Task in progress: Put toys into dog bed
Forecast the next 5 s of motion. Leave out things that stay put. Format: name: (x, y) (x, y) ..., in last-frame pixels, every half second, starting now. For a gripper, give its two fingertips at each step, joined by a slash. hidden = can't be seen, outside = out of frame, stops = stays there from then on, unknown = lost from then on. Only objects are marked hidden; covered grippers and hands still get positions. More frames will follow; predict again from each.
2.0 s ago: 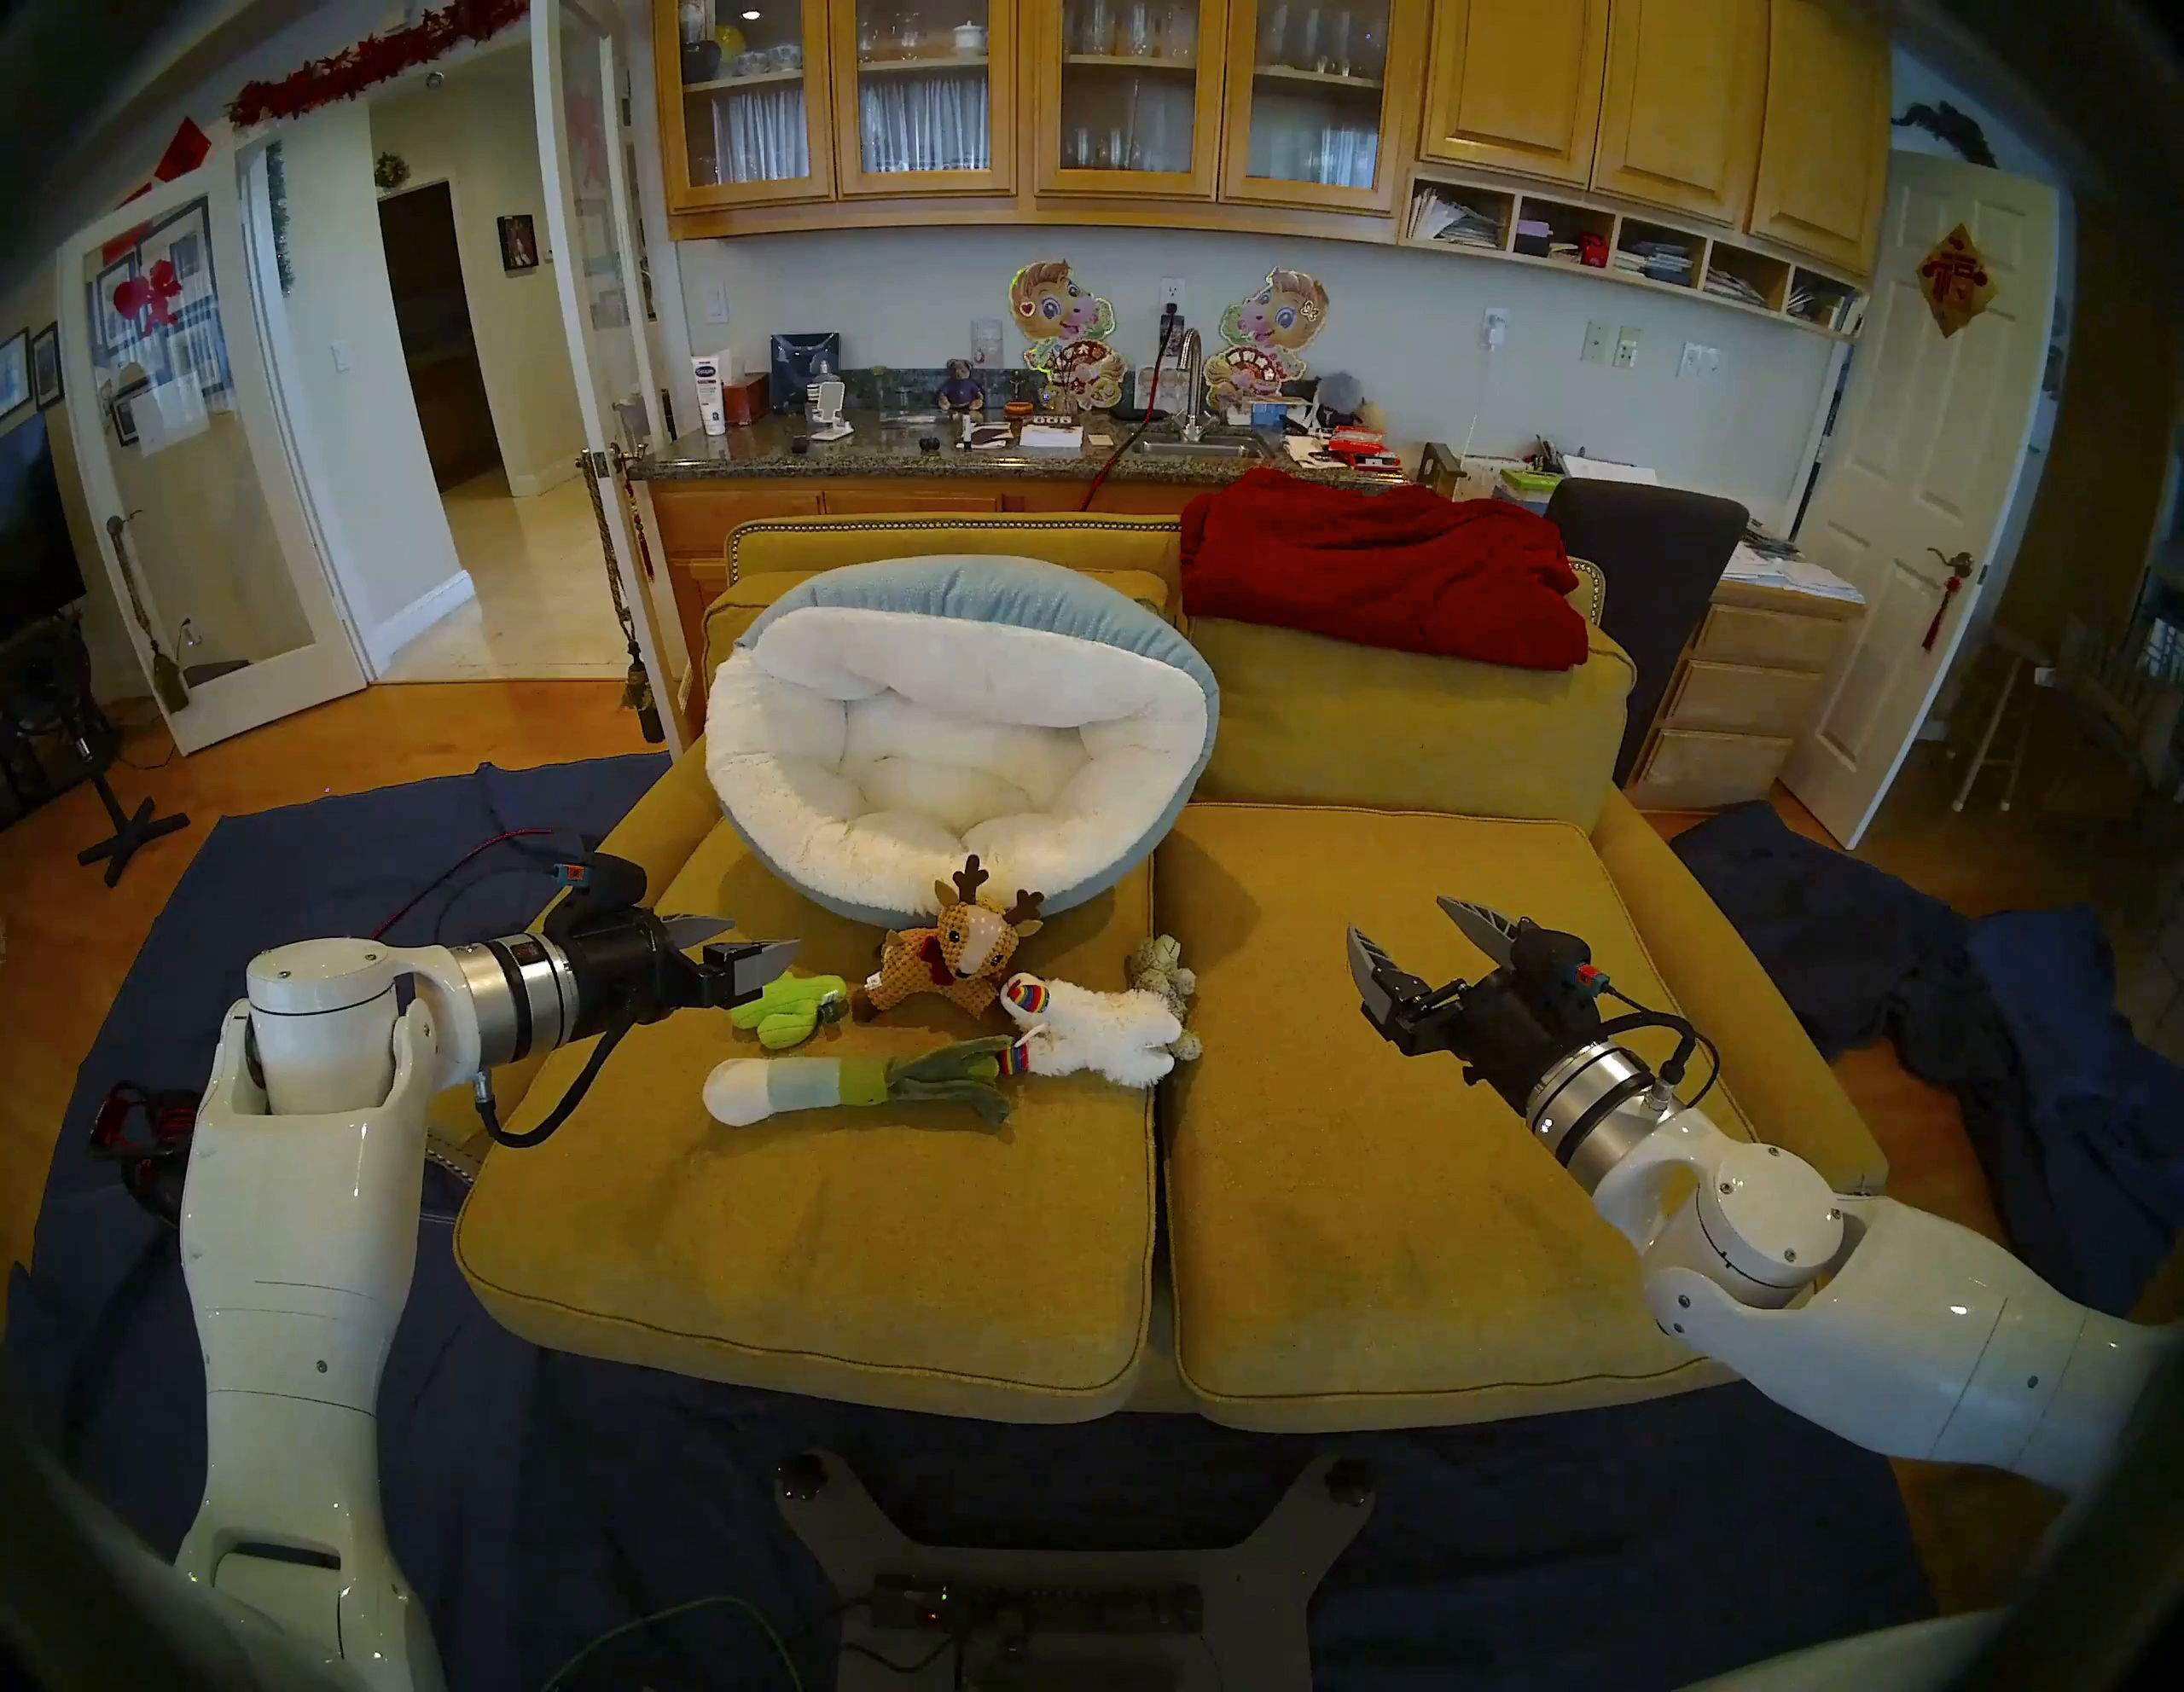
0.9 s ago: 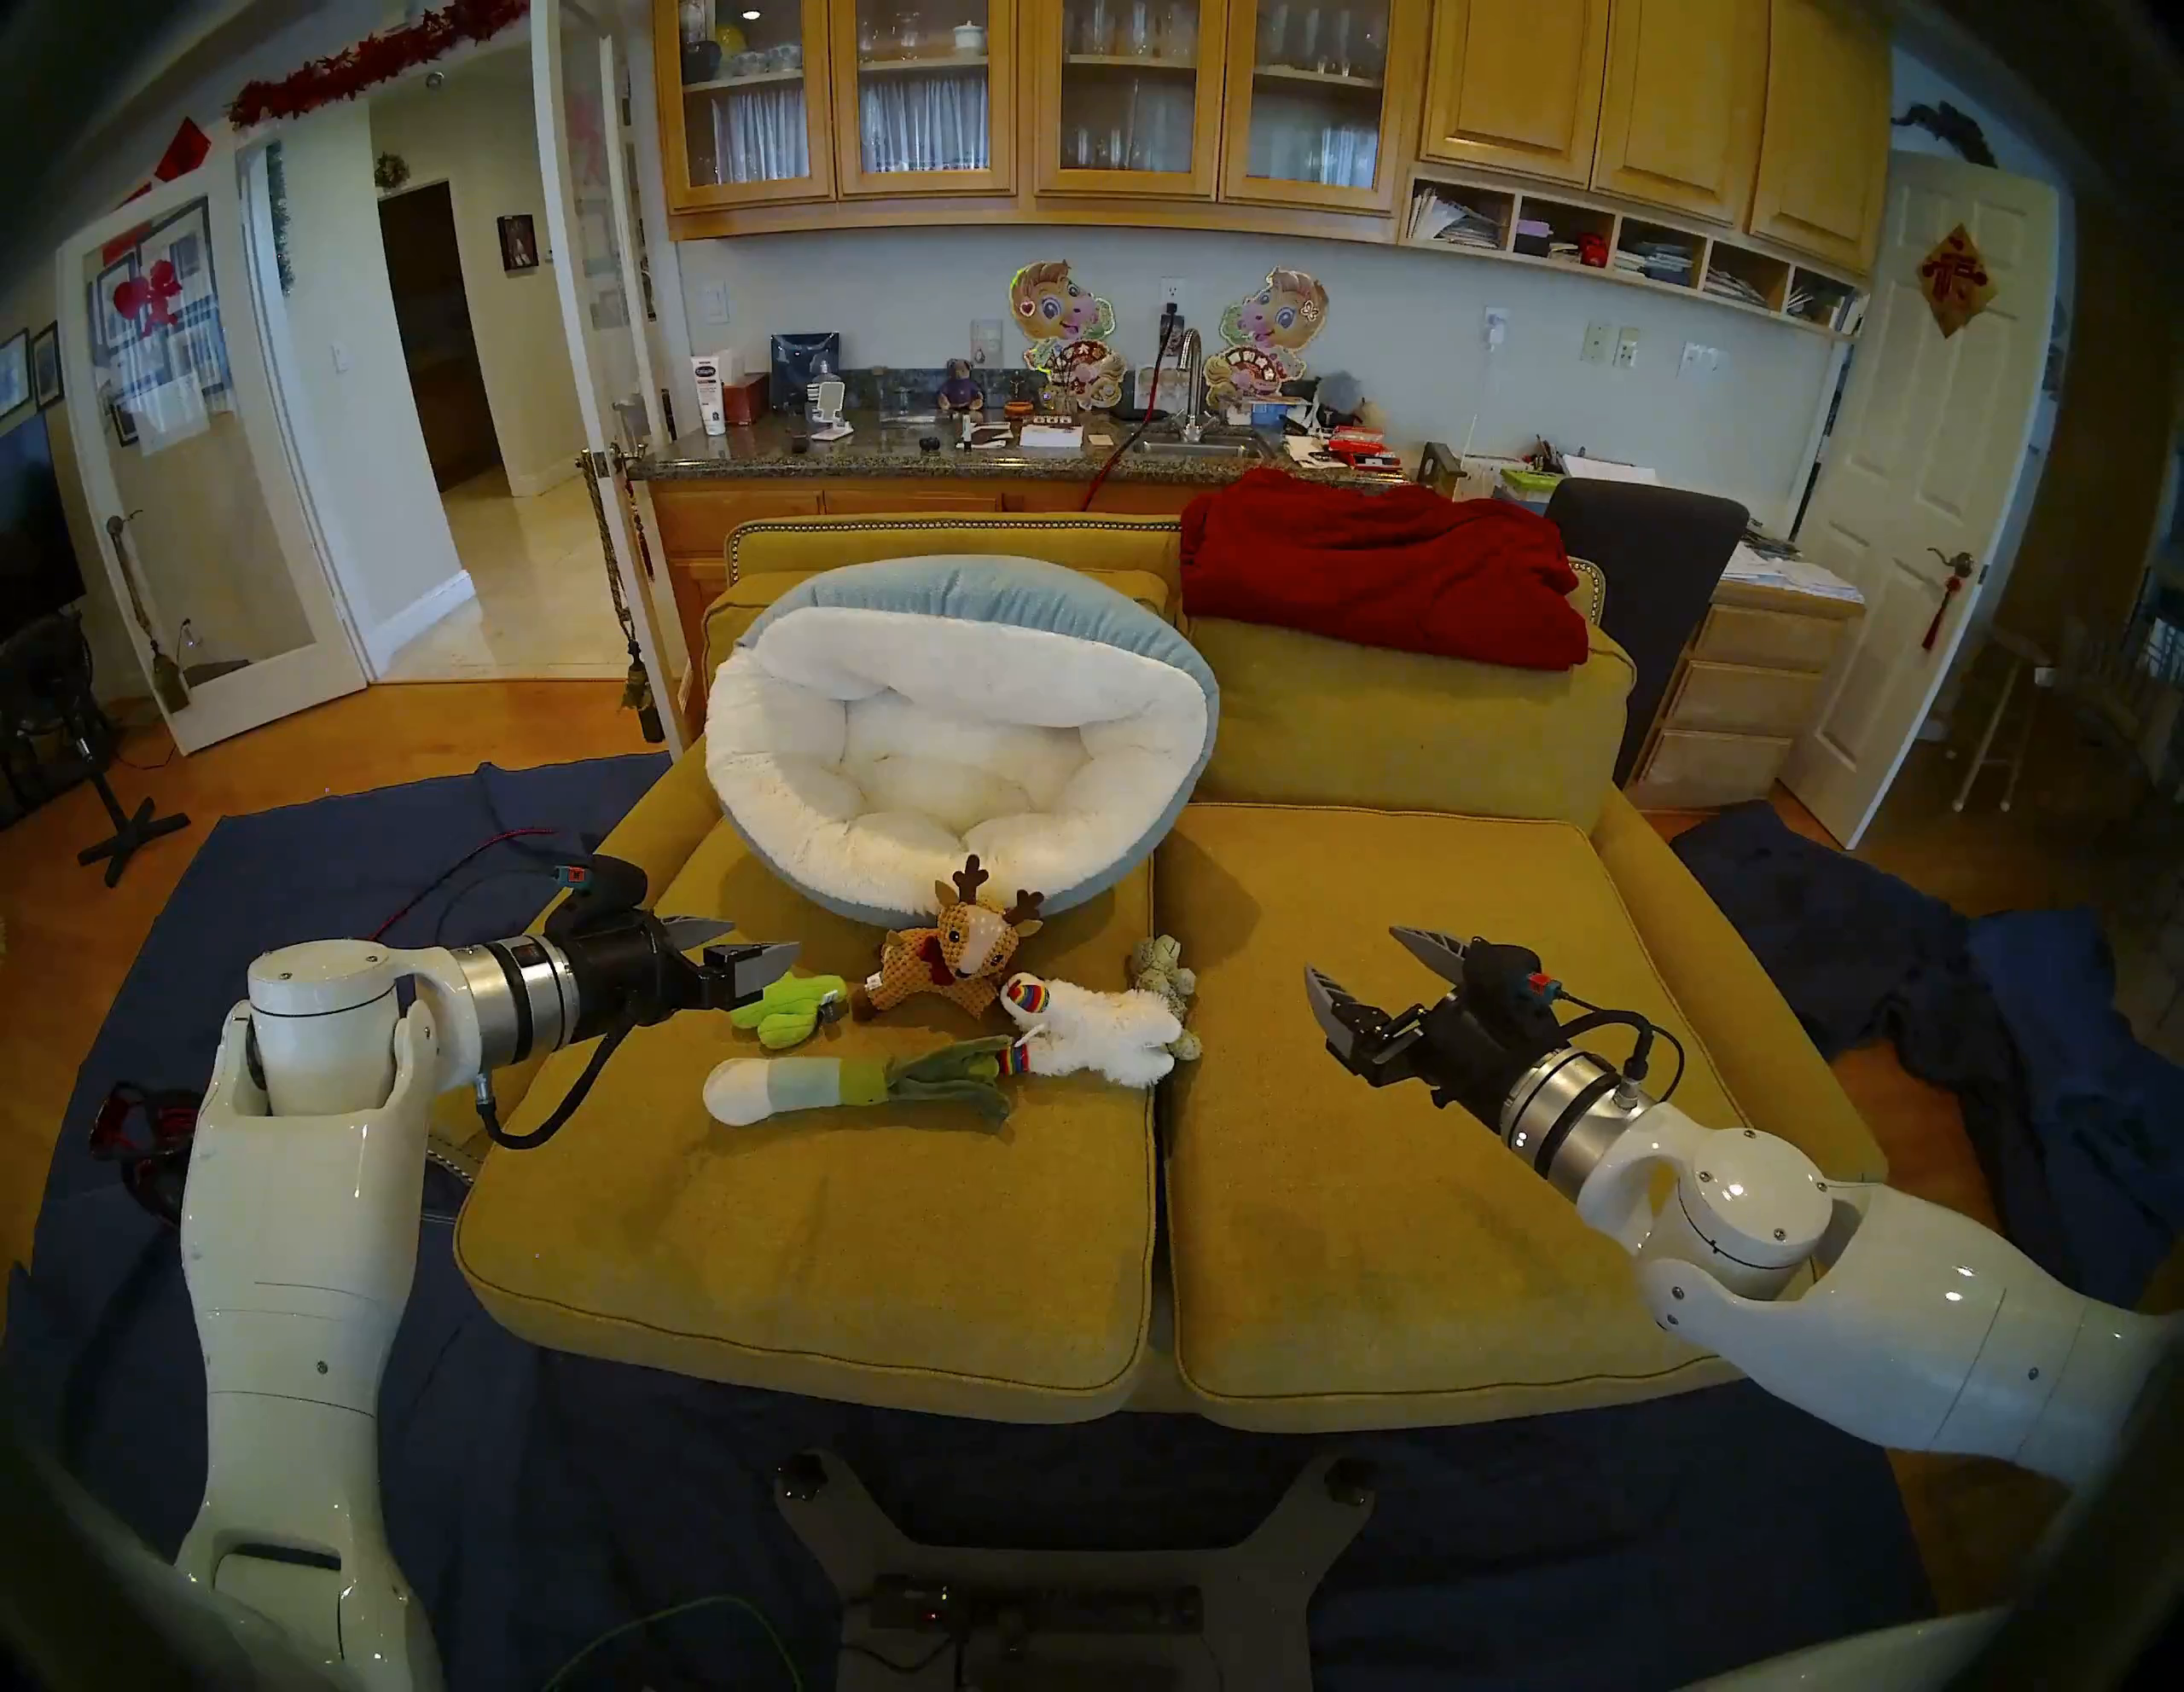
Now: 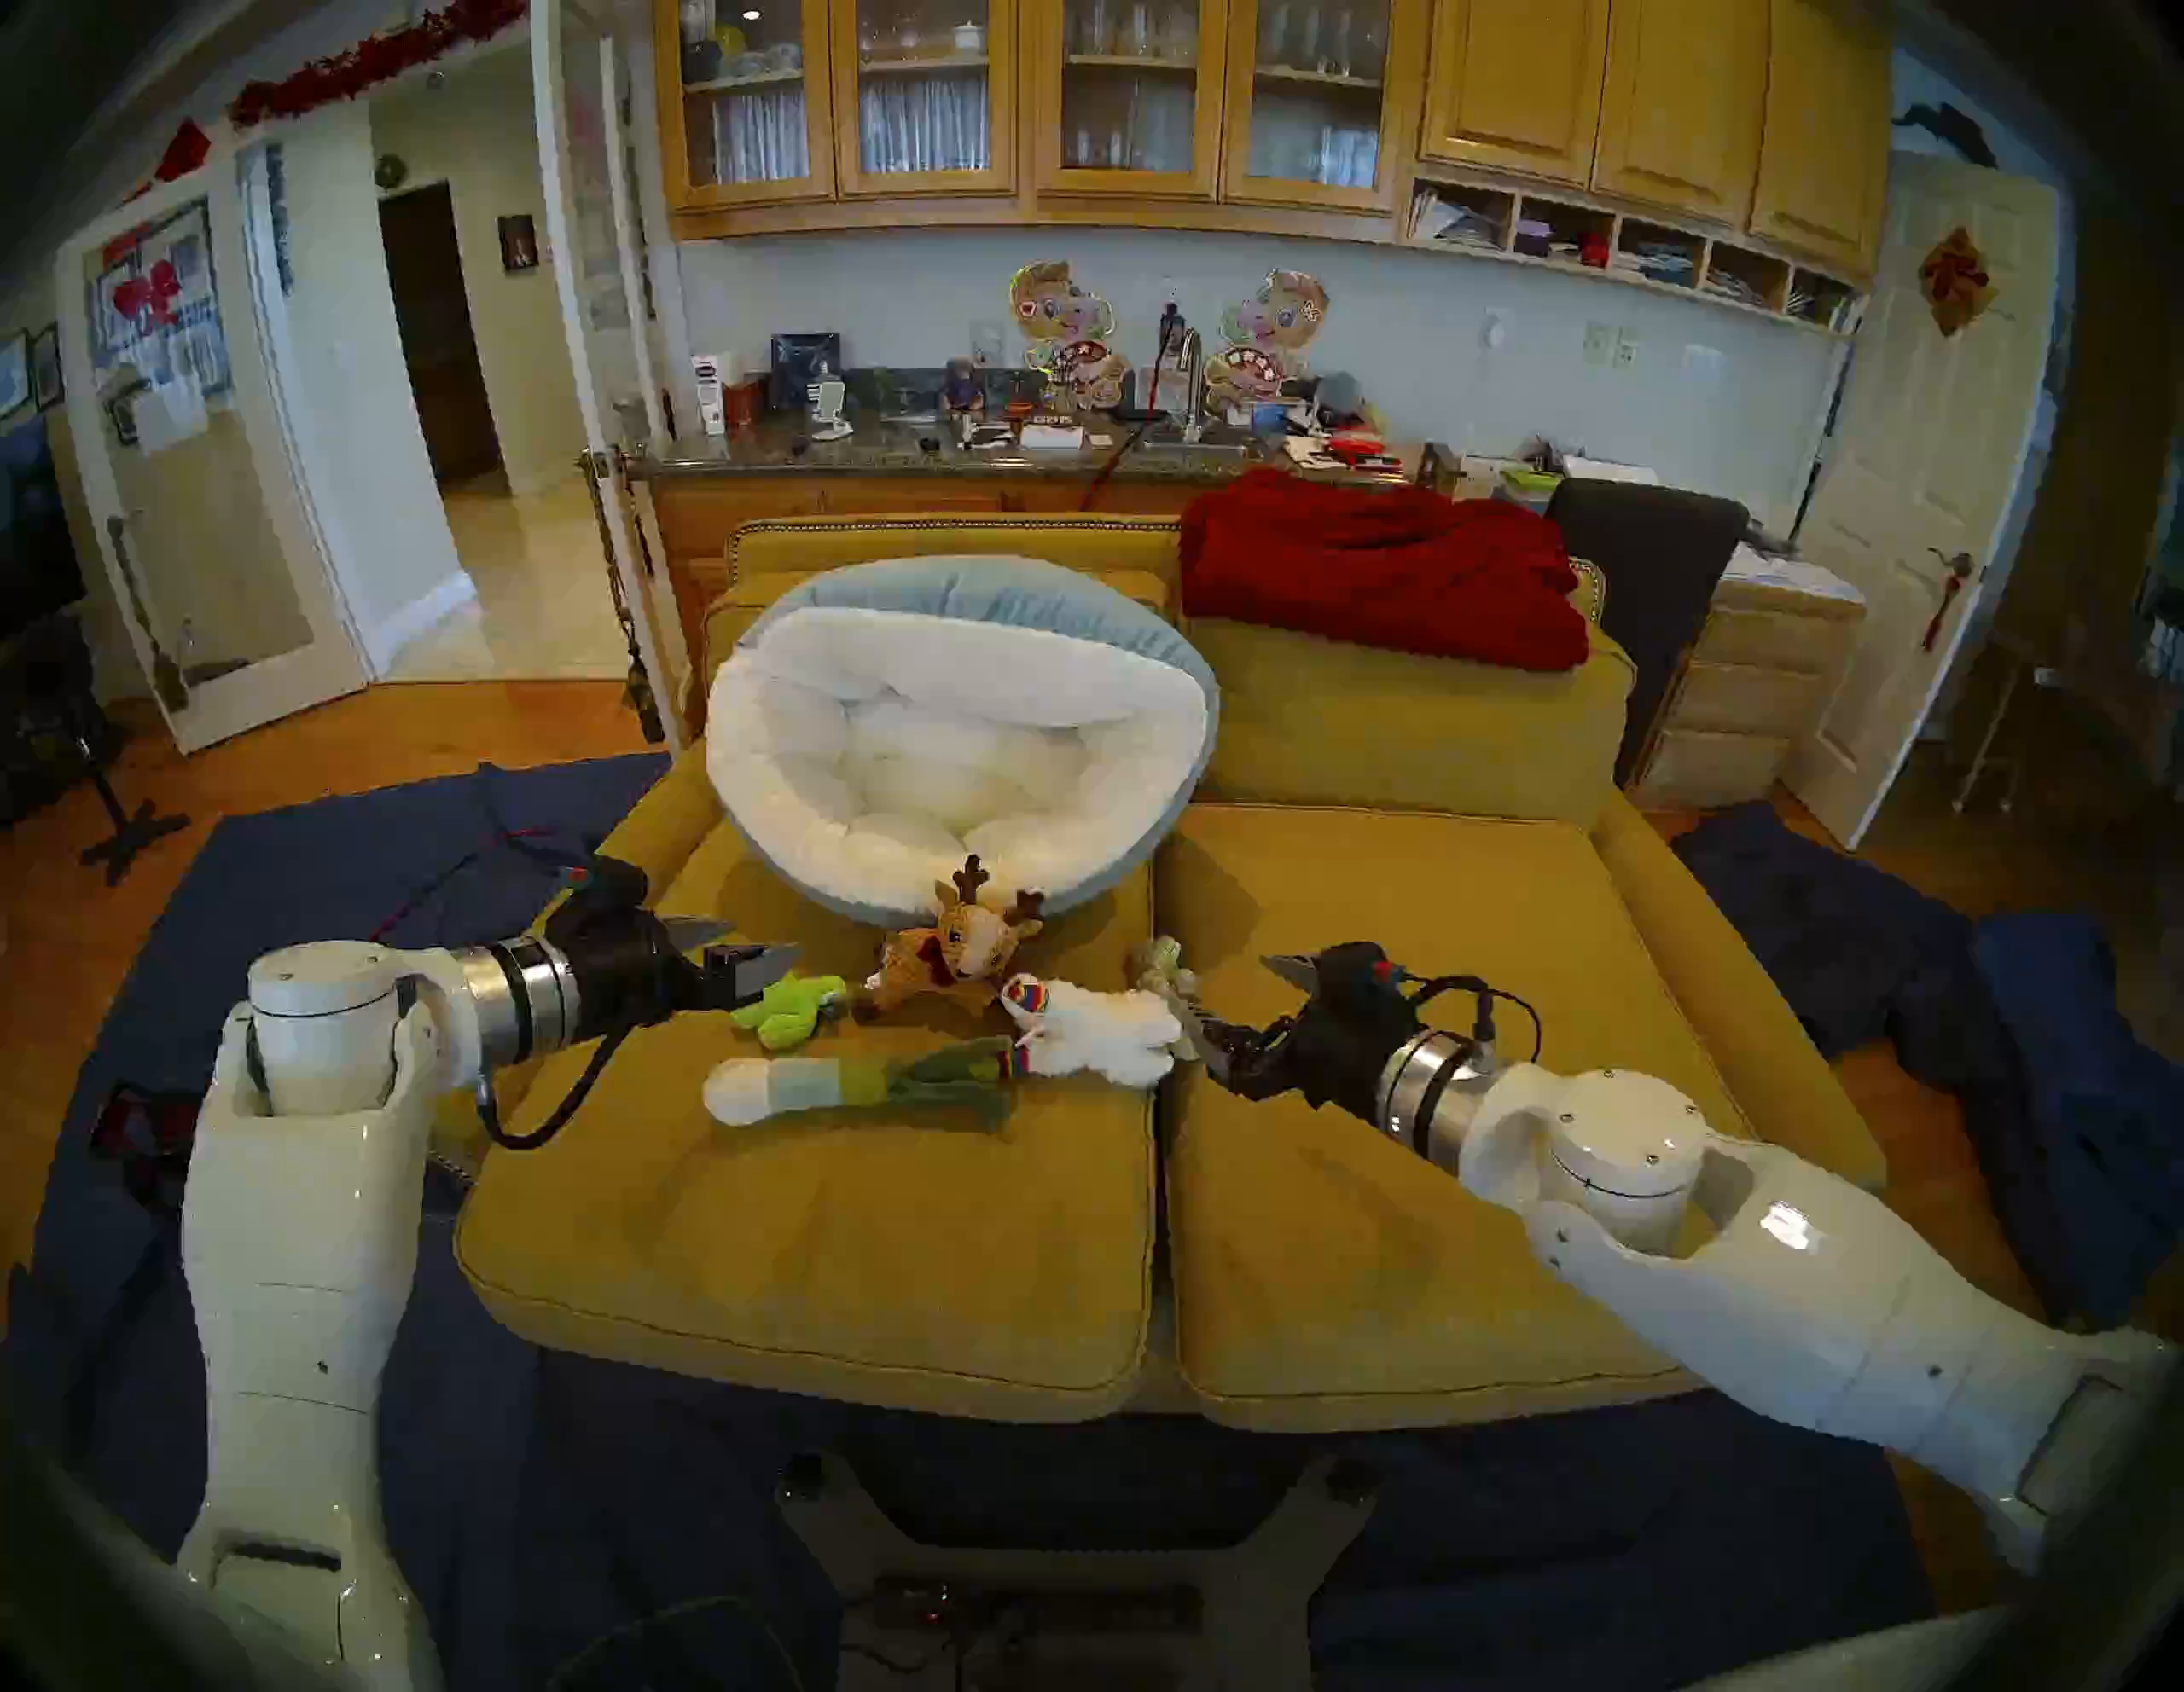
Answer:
white plush lamb: (1092, 1030) (1092, 1030) (1092, 1030) (1092, 1030) (1086, 1030) (1082, 1025) (1084, 974) (1107, 889) (1108, 838) (1086, 813) (1041, 802)
robot's right gripper: (1295, 981)/(1220, 1024) (1253, 1013)/(1185, 1055) (1198, 1035)/(1134, 1080) (1179, 1003)/(1112, 1048) (1155, 1009)/(1090, 1051) (1137, 1016)/(1073, 1058) (1122, 985)/(1112, 992) (1166, 894)/(1156, 902) (1161, 854)/(1152, 861) (1136, 832)/(1126, 838) (1087, 818)/(1077, 825)

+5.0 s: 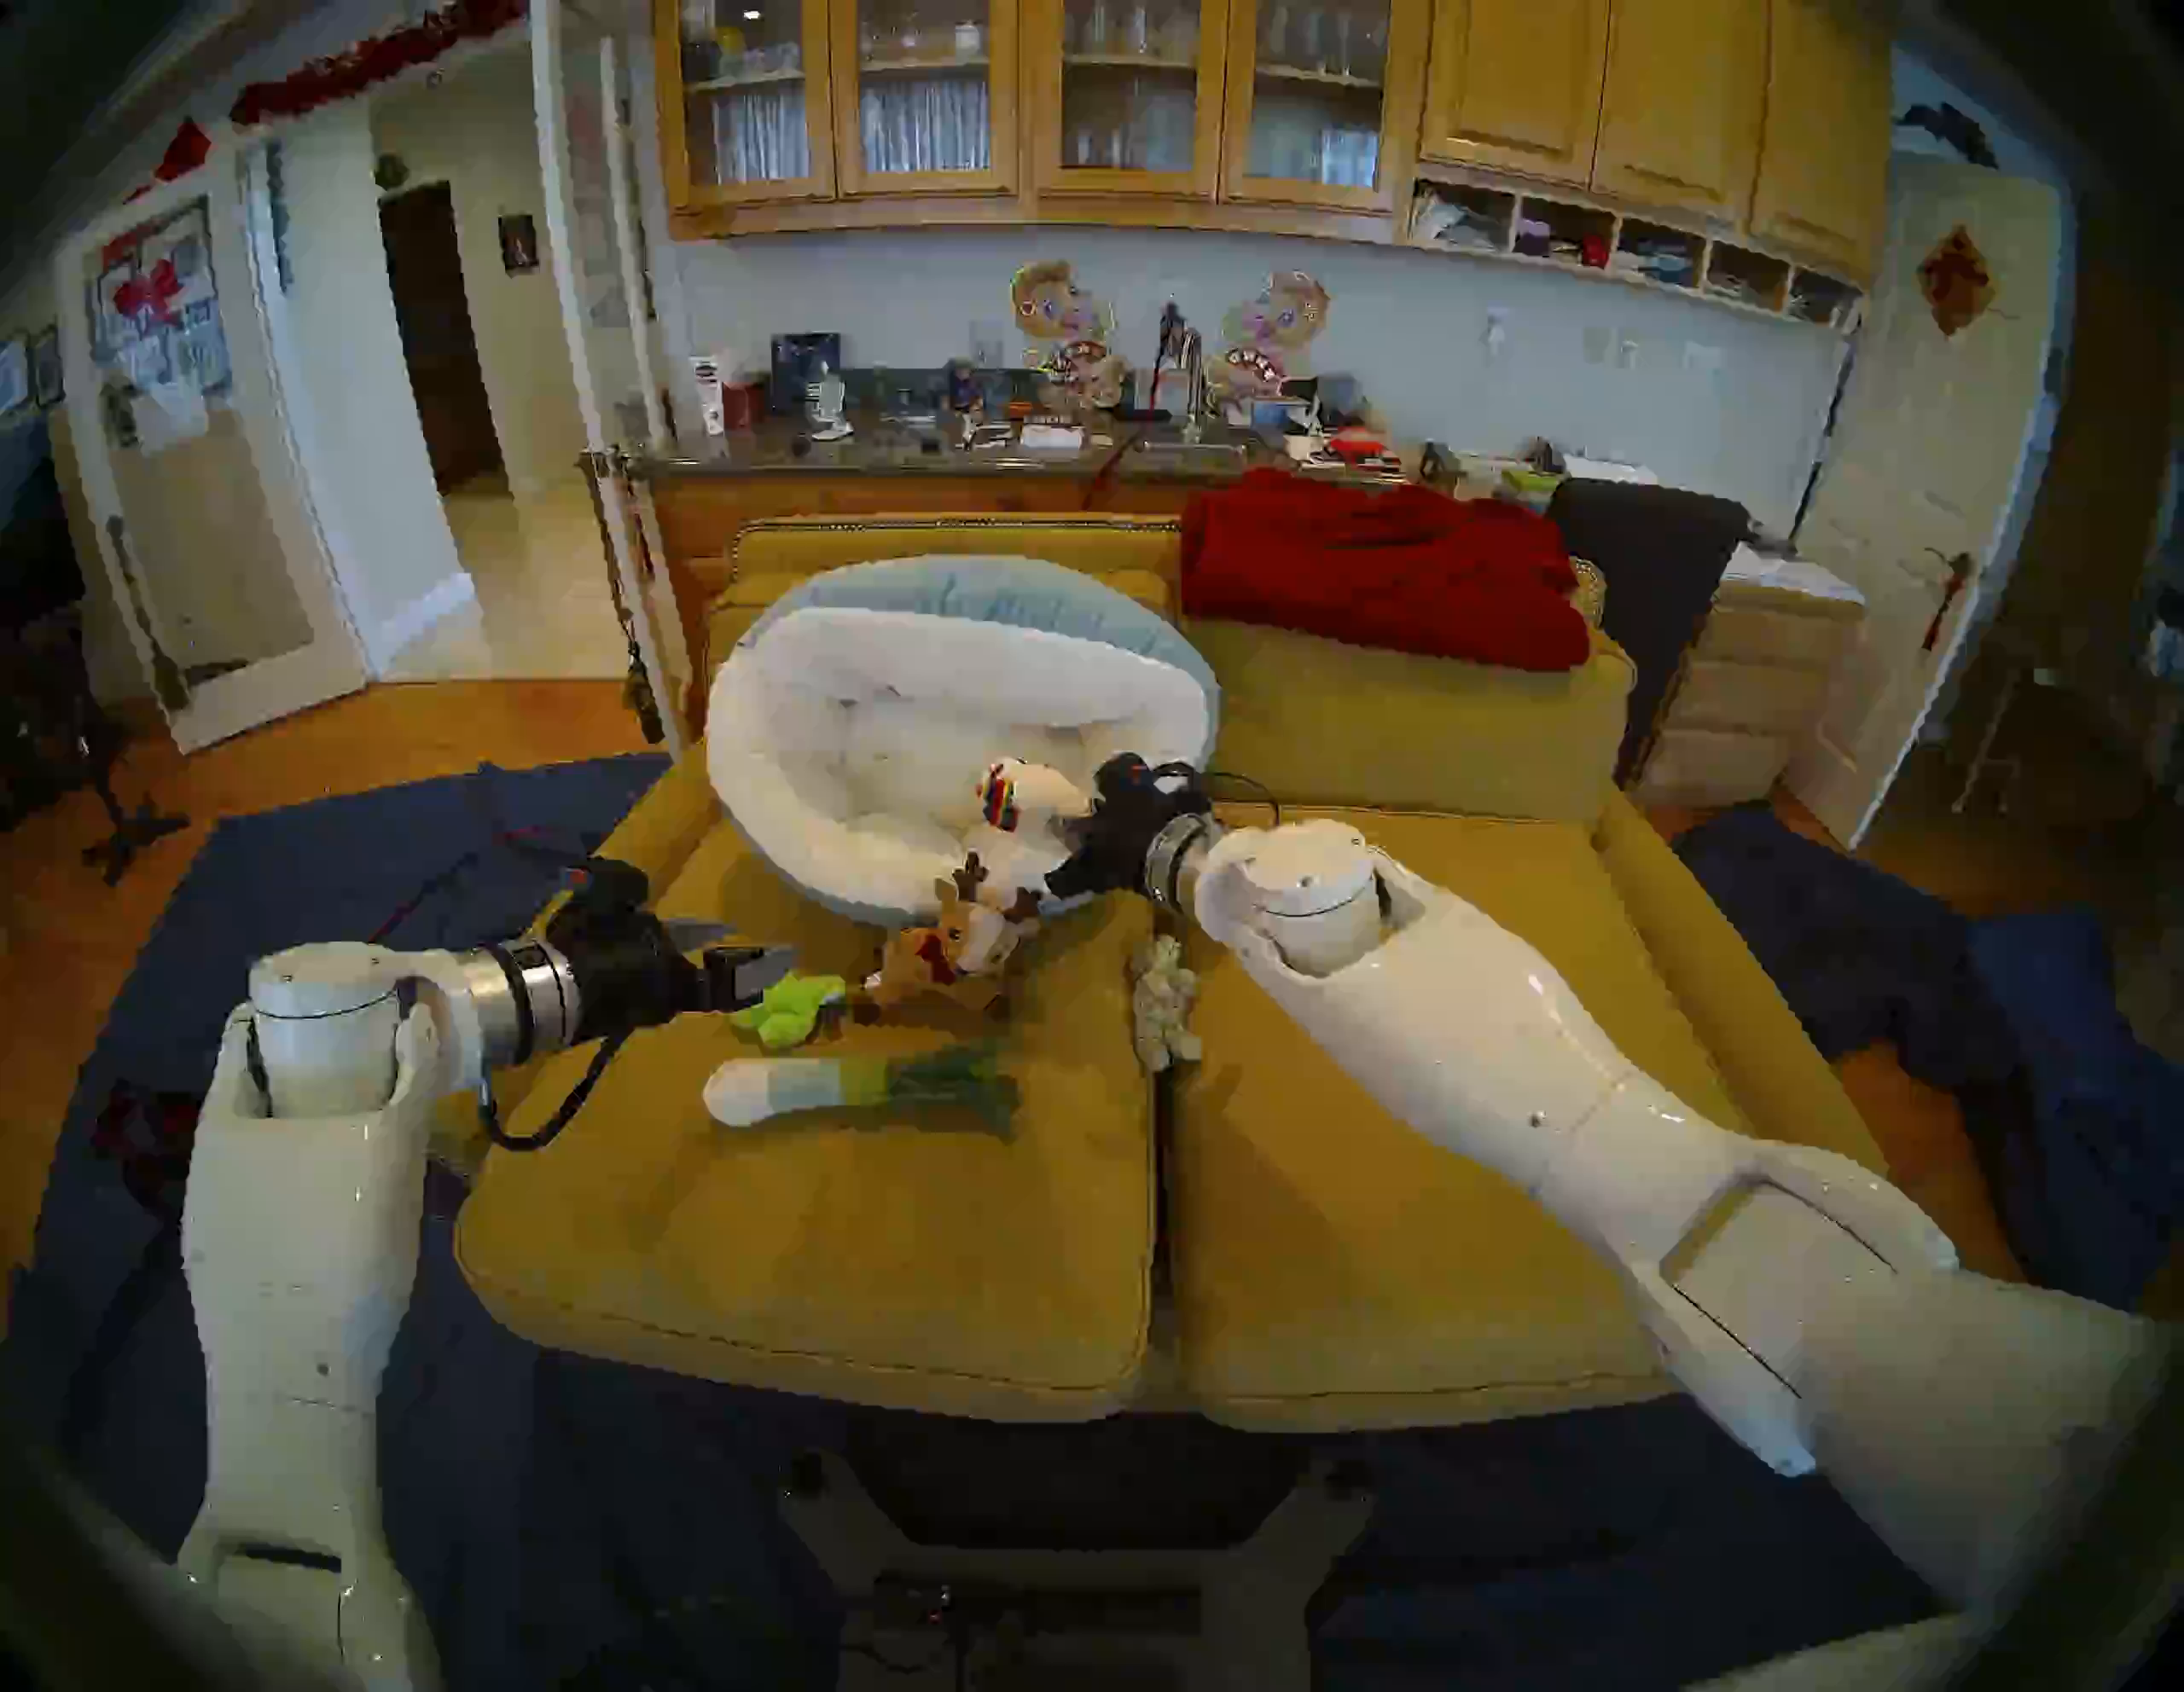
white plush lamb: (1041, 802) (1068, 764) (1071, 737) (1041, 739) (1010, 741) (979, 744) (981, 778) (983, 798) stops
robot's right gripper: (1087, 818)/(1077, 825) (1113, 783)/(1104, 789) (1114, 756)/(1104, 761) (1066, 753)/(1057, 759) (1023, 744)/(1014, 750) (1021, 756)/(1012, 763) (1031, 734)/(967, 784) (1044, 723)/(978, 767) (1120, 789)/(1058, 826) (1150, 822)/(1095, 864) (1184, 878)/(1136, 926)

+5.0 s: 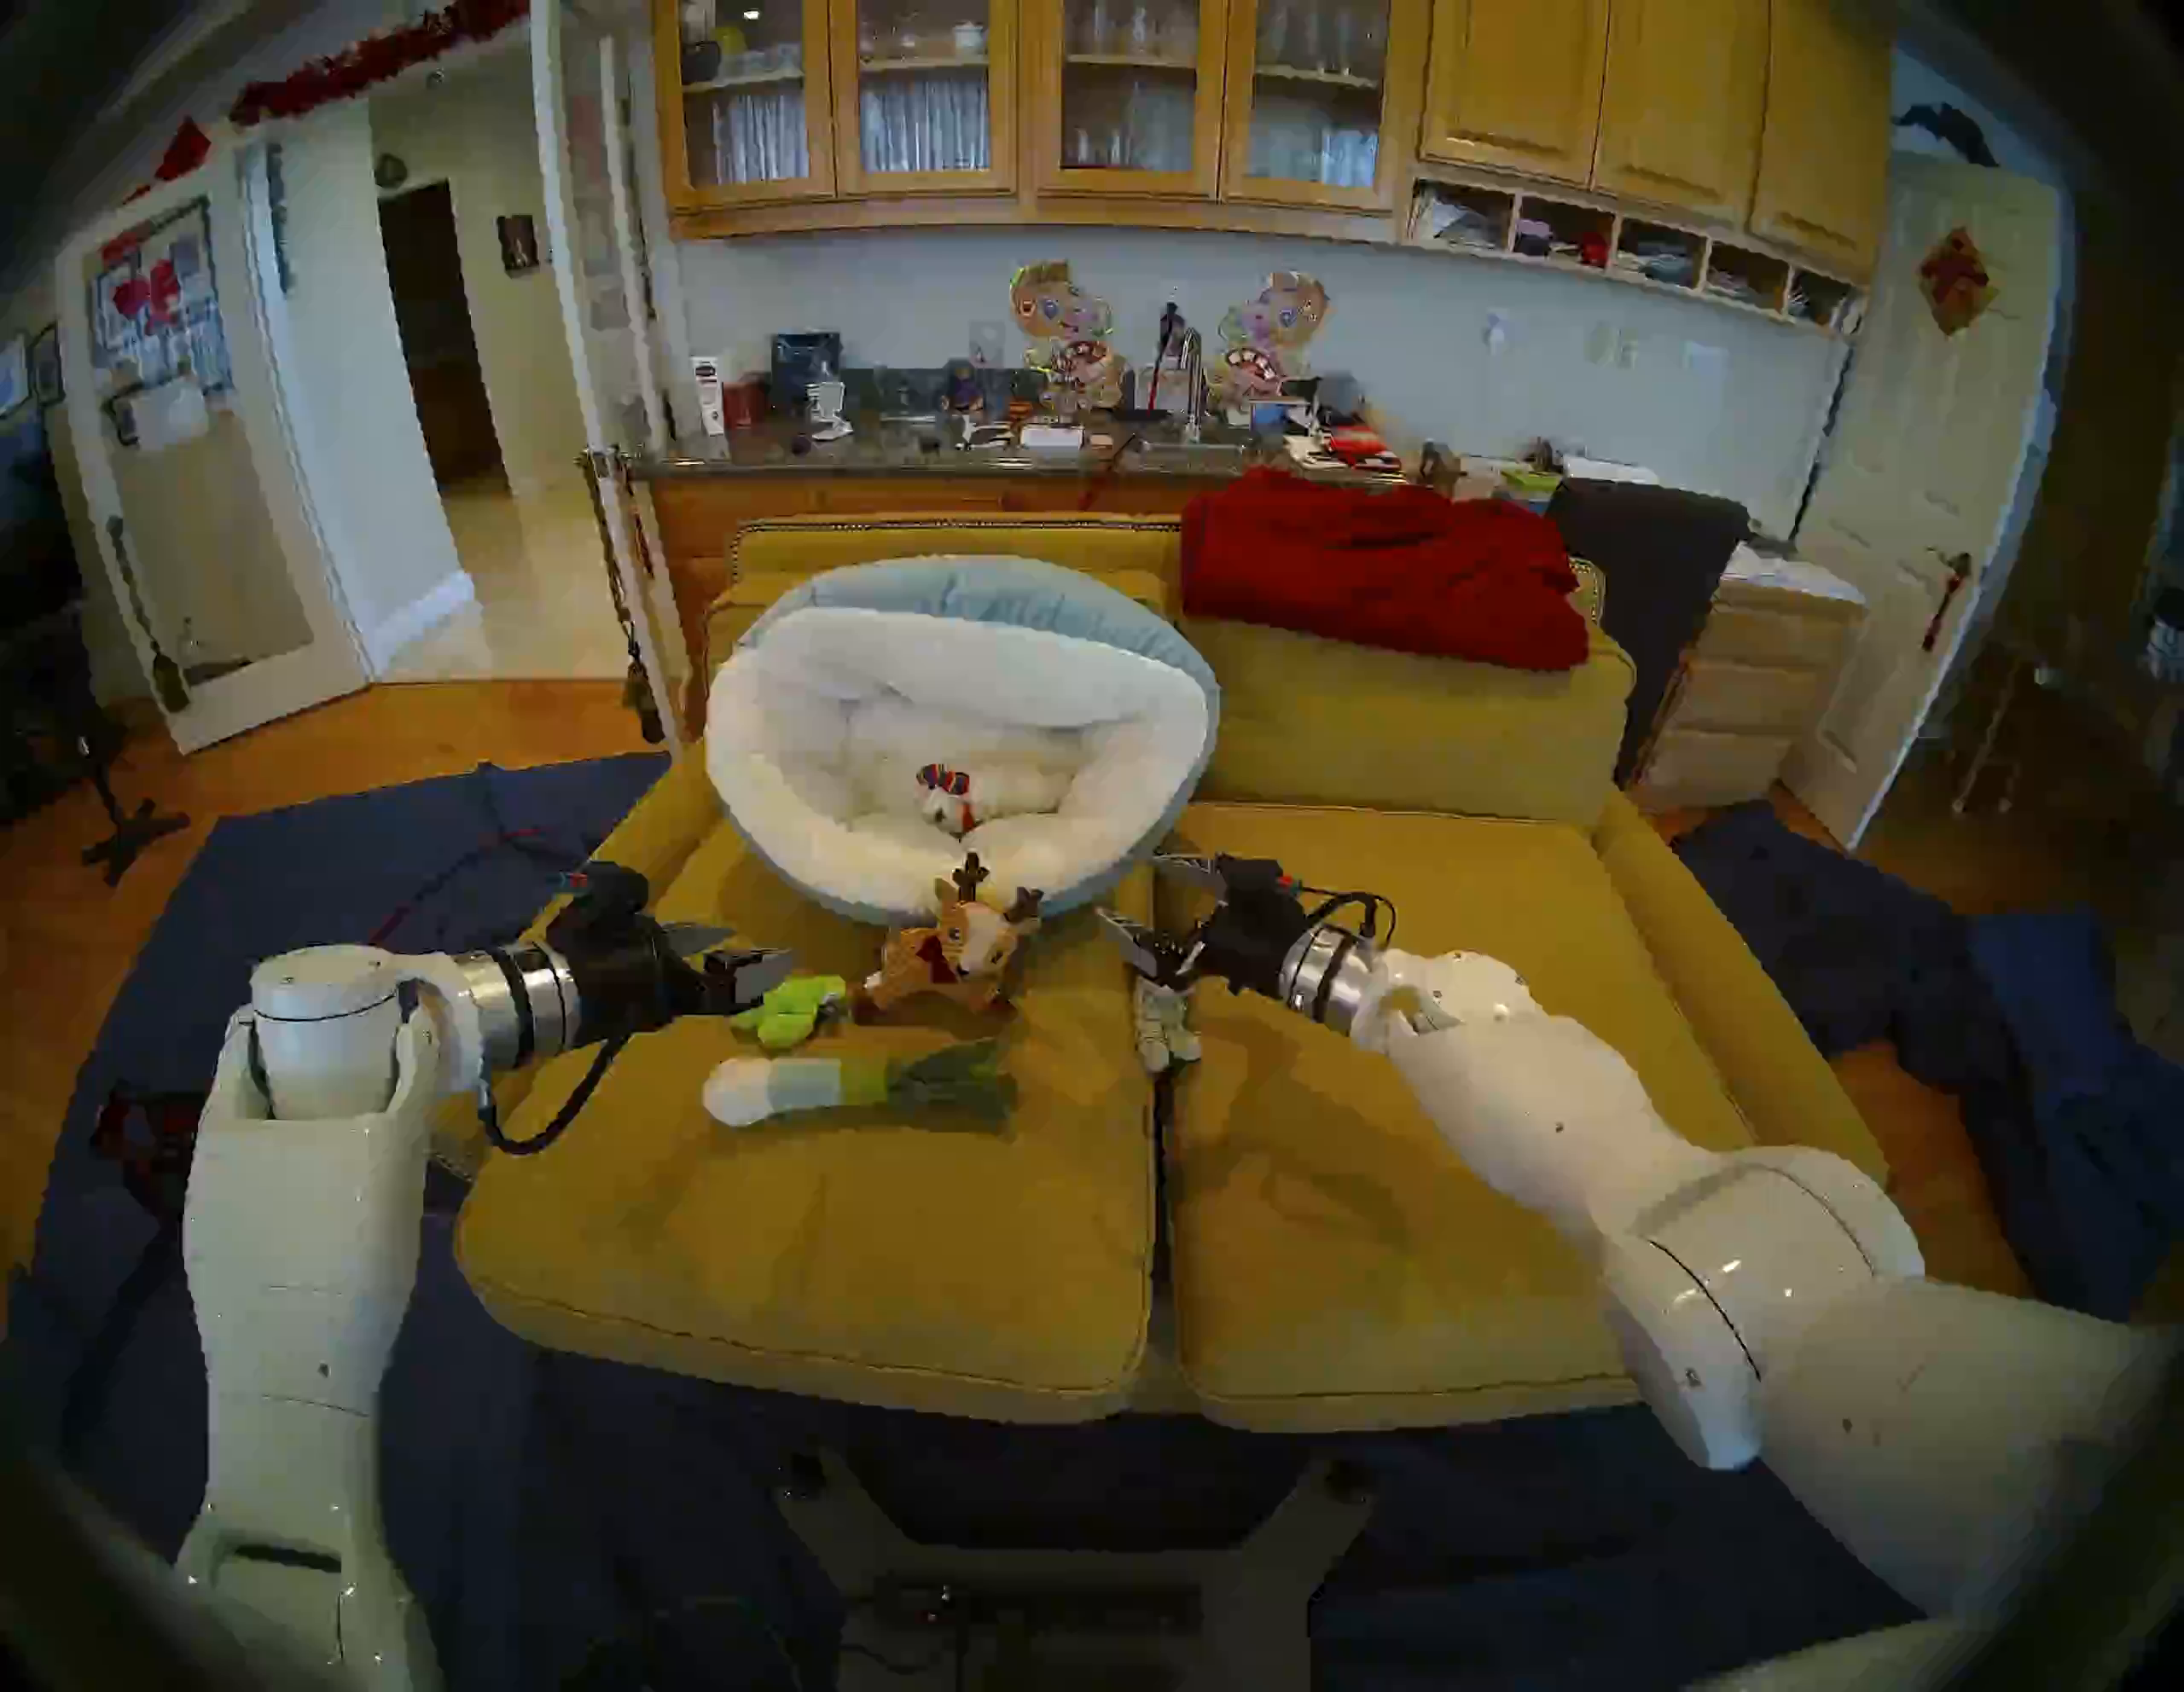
small pale green plush animal: (1164, 1003) (1164, 1003) (1164, 1003) (1164, 1003) (1164, 1003) (1164, 1003) (1164, 1000) (1169, 983) (1164, 889) (1155, 776) (1121, 769)
robot's right gripper: (1184, 878)/(1136, 926) (1177, 904)/(1130, 955) (1200, 906)/(1145, 946) (1217, 937)/(1155, 971) (1236, 981)/(1167, 1012) (1225, 990)/(1155, 1020) (1211, 1005)/(1142, 1037) (1180, 1009)/(1178, 1010) (1200, 896)/(1198, 896) (1180, 773)/(1178, 774) (1150, 773)/(1148, 774)

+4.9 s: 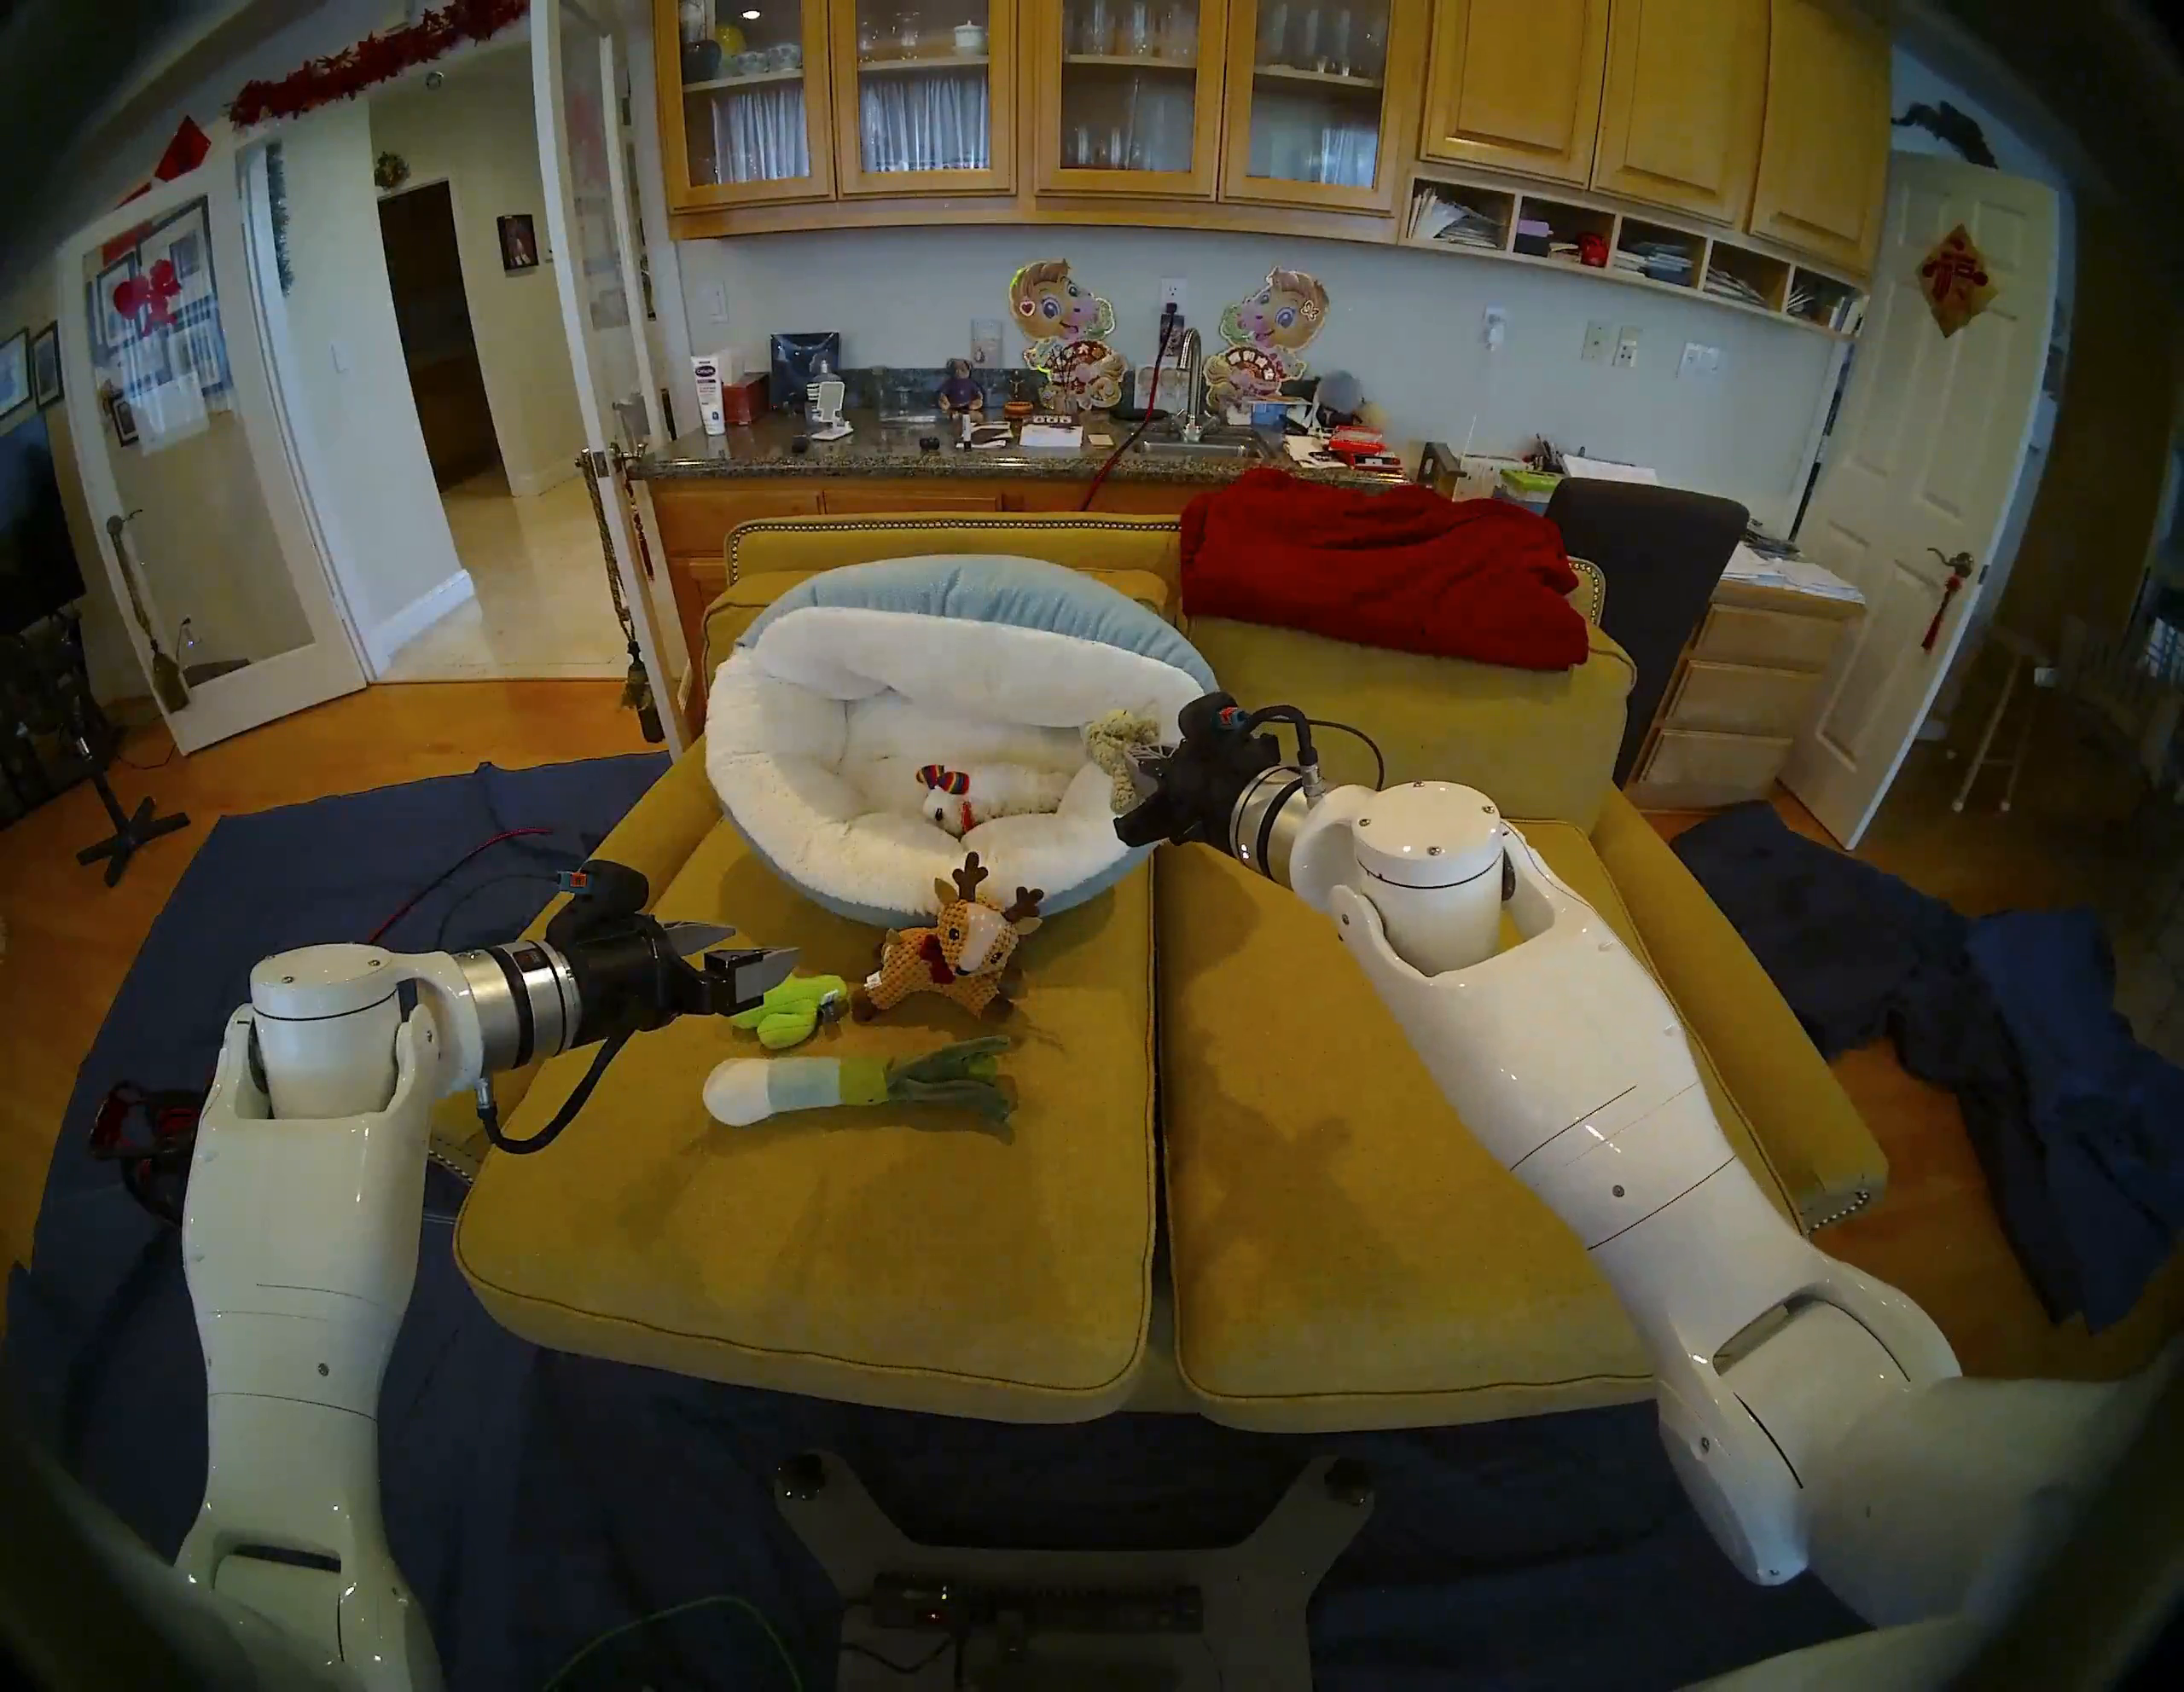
small pale green plush animal: (1130, 764) (1089, 788) (1027, 785) (1031, 783) (1031, 779) (1019, 771) stops
robot's right gripper: (1155, 763)/(1153, 765) (1105, 789)/(1104, 790) (1038, 788)/(1037, 790) (1040, 796)/(1038, 797) (1042, 783)/(1040, 784) (1026, 768)/(1024, 769) (1019, 763)/(1017, 764) (1038, 742)/(1011, 765) (1063, 716)/(995, 762) (1108, 779)/(1042, 821) (1132, 775)/(1069, 817)

